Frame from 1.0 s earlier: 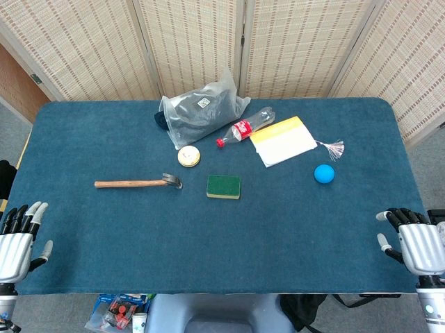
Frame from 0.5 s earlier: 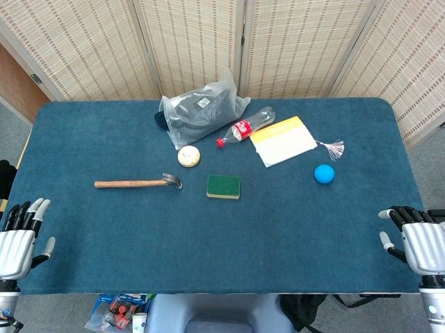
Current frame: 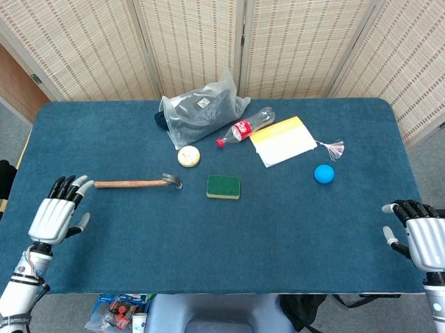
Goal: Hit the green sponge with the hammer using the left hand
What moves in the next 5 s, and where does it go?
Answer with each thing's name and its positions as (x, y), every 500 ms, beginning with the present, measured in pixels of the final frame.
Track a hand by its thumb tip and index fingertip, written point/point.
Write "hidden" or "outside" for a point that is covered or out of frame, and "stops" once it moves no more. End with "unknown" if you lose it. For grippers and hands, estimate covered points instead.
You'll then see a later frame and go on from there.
wooden-handled claw hammer: (143, 183) (143, 183) (143, 183) (143, 183) (143, 183) (143, 184) (152, 181) (168, 178) (183, 179) (181, 180) (178, 186)
left robot hand: (88, 214)/(92, 182) (122, 198)/(131, 170) (136, 191)/(144, 170) (145, 192)/(152, 173) (147, 192)/(152, 174) (149, 187)/(153, 176) (162, 184)/(165, 174) (179, 182)/(185, 174) (195, 184)/(199, 176) (193, 185)/(195, 176) (191, 190)/(194, 182)
right robot hand: (385, 228)/(383, 209) (391, 228)/(389, 209) (394, 230)/(392, 211) (400, 231)/(399, 212) (403, 231)/(402, 213) (401, 231)/(400, 212) (400, 231)/(399, 212) (398, 232)/(396, 213) (403, 233)/(403, 214) stops

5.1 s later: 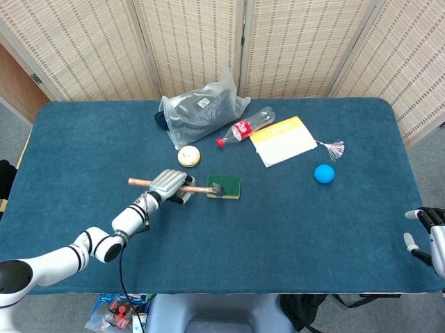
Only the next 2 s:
wooden-handled claw hammer: (178, 187) (172, 182) (152, 182) (152, 177) (152, 177)
left robot hand: (191, 191)/(194, 183) (186, 186)/(188, 177) (166, 186)/(168, 177) (159, 191)/(165, 157) (122, 198)/(121, 159)

